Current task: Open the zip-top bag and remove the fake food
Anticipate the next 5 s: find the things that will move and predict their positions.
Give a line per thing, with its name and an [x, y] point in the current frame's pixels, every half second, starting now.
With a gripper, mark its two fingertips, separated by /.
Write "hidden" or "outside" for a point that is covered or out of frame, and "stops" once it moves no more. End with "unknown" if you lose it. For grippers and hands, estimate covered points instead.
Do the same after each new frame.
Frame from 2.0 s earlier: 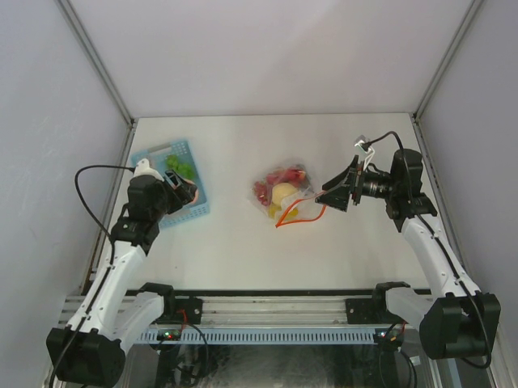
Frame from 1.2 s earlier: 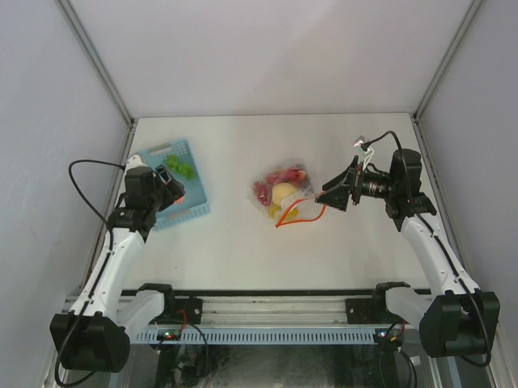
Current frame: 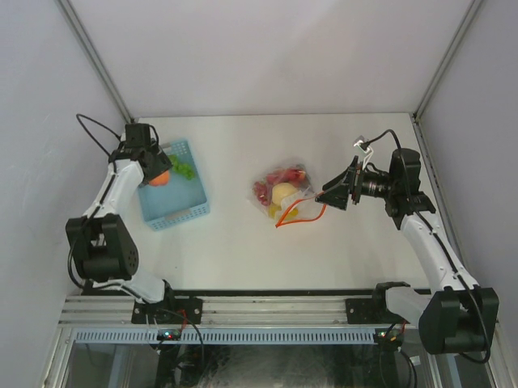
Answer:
orange fake peach: [158, 175] [154, 171] [150, 170] [149, 170] [148, 172] [148, 173] [148, 171] [147, 171] [147, 171] hidden hidden
robot's left gripper: [149, 181]/[166, 170] [143, 174]/[160, 166] [140, 174]/[157, 168] [139, 174]/[157, 169] [139, 177]/[156, 174] [135, 178]/[158, 174] [135, 178]/[158, 173] [132, 167]/[157, 158] [139, 162]/[163, 148] [158, 147]/[179, 135] [165, 149]/[187, 148]
robot's right gripper: [316, 197]/[323, 187] [316, 197]/[323, 186] [316, 193]/[322, 183] [315, 190]/[322, 181] [315, 190]/[322, 180] [315, 189]/[322, 180] [315, 190]/[322, 181] [316, 191]/[323, 181] [318, 195]/[325, 180] [321, 200]/[328, 175] [324, 193]/[335, 167]

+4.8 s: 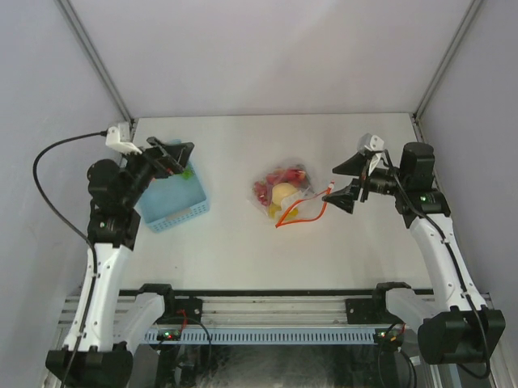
clear zip-top bag with orange zipper: [287, 193] [287, 193] [287, 193] [287, 193] [287, 193] [287, 193] [287, 193] [288, 193] [289, 194] [289, 199] [288, 204]
pale yellow fake pear: [284, 195] [284, 195] [284, 195] [284, 195] [284, 195] [284, 195] hidden hidden [285, 196] [283, 201] [281, 208]
small bright yellow fake fruit: [283, 212] [283, 212] [283, 212] [283, 212] [283, 212] [283, 212] hidden hidden [286, 214] [286, 220] [284, 227]
robot's left gripper: [168, 146]/[190, 142] [173, 151]/[192, 155] [210, 167]/[230, 182] [249, 183]/[271, 205] [265, 193]/[285, 216] [270, 195]/[289, 213] [283, 200]/[298, 213] [289, 206]/[289, 206] [291, 207]/[291, 207] [287, 208]/[287, 208] [292, 212]/[292, 212]
robot's right gripper: [323, 196]/[333, 170] [325, 193]/[337, 166] [324, 204]/[332, 172] [321, 216]/[326, 183] [320, 220]/[323, 187] [319, 221]/[323, 188] [317, 222]/[319, 195] [309, 219]/[309, 215] [297, 212]/[296, 210] [293, 213]/[292, 202] [295, 213]/[292, 195]

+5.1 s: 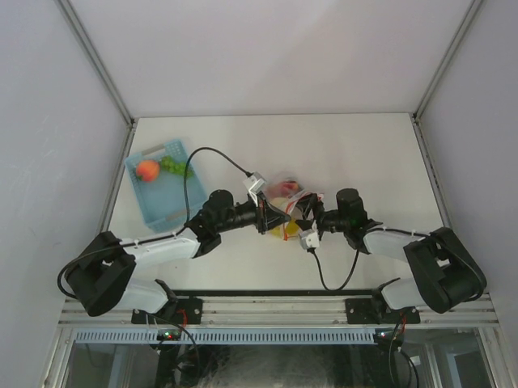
clear zip-top bag with orange zipper: [287, 205] [280, 209] [277, 211] [276, 212] [275, 212] [276, 214] [279, 214] [283, 214] stops
pale yellow fake pear: [281, 209] [275, 214] [272, 216] [271, 217] [270, 218] [277, 222] [287, 226] [298, 231] [310, 233] [323, 222] [328, 201]
small bright yellow fake fruit: [284, 229] [281, 232] [279, 234] [277, 235] [276, 235] [278, 237] stops
robot's left gripper: [290, 216]/[290, 216] [289, 222]/[289, 222] [286, 219]/[287, 221] [248, 203]/[248, 203] [254, 215]/[254, 215] [268, 216]/[268, 216] [274, 215]/[274, 215] [256, 199]/[261, 199] [247, 199]/[253, 200] [237, 191]/[249, 195] [235, 181]/[248, 188]
robot's right gripper: [295, 220]/[290, 200] [287, 222]/[280, 205] [279, 223]/[273, 212] [279, 223]/[273, 211] [278, 223]/[271, 210] [279, 226]/[271, 211] [279, 226]/[271, 212] [294, 228]/[287, 210] [307, 244]/[300, 221] [318, 241]/[317, 213] [316, 215]/[321, 197]

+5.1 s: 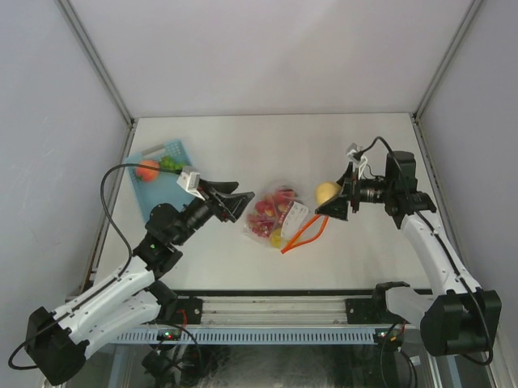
pale yellow fake pear: [329, 194] [329, 185] [326, 185] [322, 192] [320, 195] [320, 195] [313, 198] [289, 199] [252, 193] [216, 182] [193, 181]
robot's left gripper: [239, 183]/[253, 192] [259, 194]/[278, 215] [289, 180]/[309, 206] [309, 178]/[325, 211] [322, 180]/[331, 212] [324, 181]/[332, 209] [315, 181]/[325, 209] [285, 186]/[299, 212] [243, 182]/[264, 197] [207, 180]/[228, 182] [183, 186]/[203, 181]
robot's right gripper: [316, 209]/[321, 195] [317, 191]/[319, 191] [316, 188]/[316, 193] [313, 201]/[309, 200] [312, 206]/[307, 205] [312, 206]/[307, 205] [317, 203]/[311, 201] [320, 205]/[314, 201] [322, 215]/[322, 200] [324, 220]/[329, 199] [325, 219]/[330, 198]

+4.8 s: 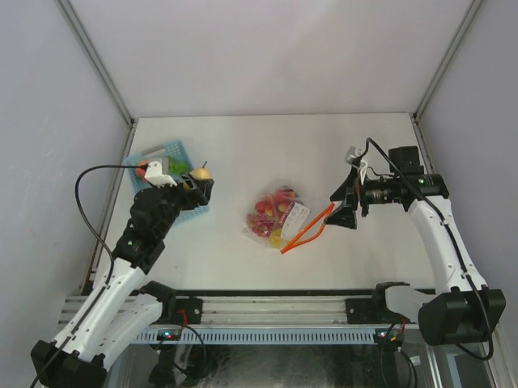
pale yellow fake pear: [199, 180] [183, 183] [173, 183] [166, 181] [154, 189] [150, 192] stops
robot's left gripper: [190, 183]/[211, 180] [173, 190]/[192, 182] [164, 188]/[183, 178] [158, 183]/[176, 171] [143, 195]/[164, 186] [136, 195]/[159, 187] [133, 192]/[157, 185] [124, 181]/[151, 169] [137, 180]/[159, 166] [189, 186]/[197, 183] [239, 210]/[240, 210]
robot's right gripper: [325, 220]/[330, 199] [325, 218]/[331, 197] [325, 219]/[331, 198] [325, 221]/[331, 199] [325, 221]/[331, 200] [325, 222]/[331, 200] [325, 223]/[331, 201] [327, 225]/[331, 197] [326, 243]/[324, 211] [319, 241]/[317, 236] [307, 232]/[307, 231]

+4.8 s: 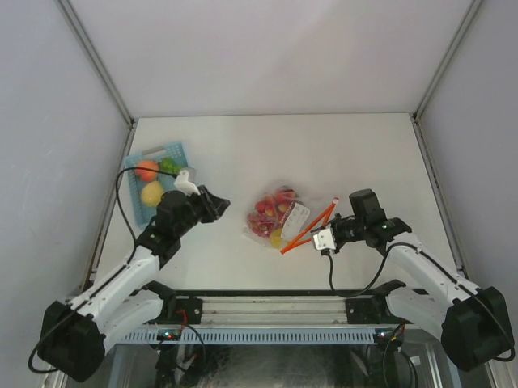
clear zip-top bag with orange zipper: [286, 215] [287, 215] [289, 216] [290, 216] [291, 214] [292, 213] [292, 211] [292, 210] [294, 210] [296, 214] [297, 215]
small bright yellow fake fruit: [280, 238] [280, 238] [284, 237] [287, 236] [289, 236] [292, 235] [297, 231] [304, 230] [312, 234] [319, 235] [323, 231]
robot's left gripper: [224, 202]/[228, 201] [259, 228]/[261, 229] [268, 231]/[270, 231] [273, 231]/[275, 231] [276, 232]/[278, 233] [278, 235]/[279, 235] [272, 229]/[277, 231] [262, 214]/[269, 216] [257, 207]/[266, 211] stops
robot's right gripper: [311, 234]/[310, 233] [302, 235]/[301, 232] [299, 241]/[295, 232] [296, 244]/[289, 227] [295, 242]/[288, 226] [297, 237]/[289, 223] [304, 235]/[297, 220] [310, 232]/[307, 215] [315, 238]/[314, 221] [321, 241]/[320, 224] [324, 238]/[326, 221]

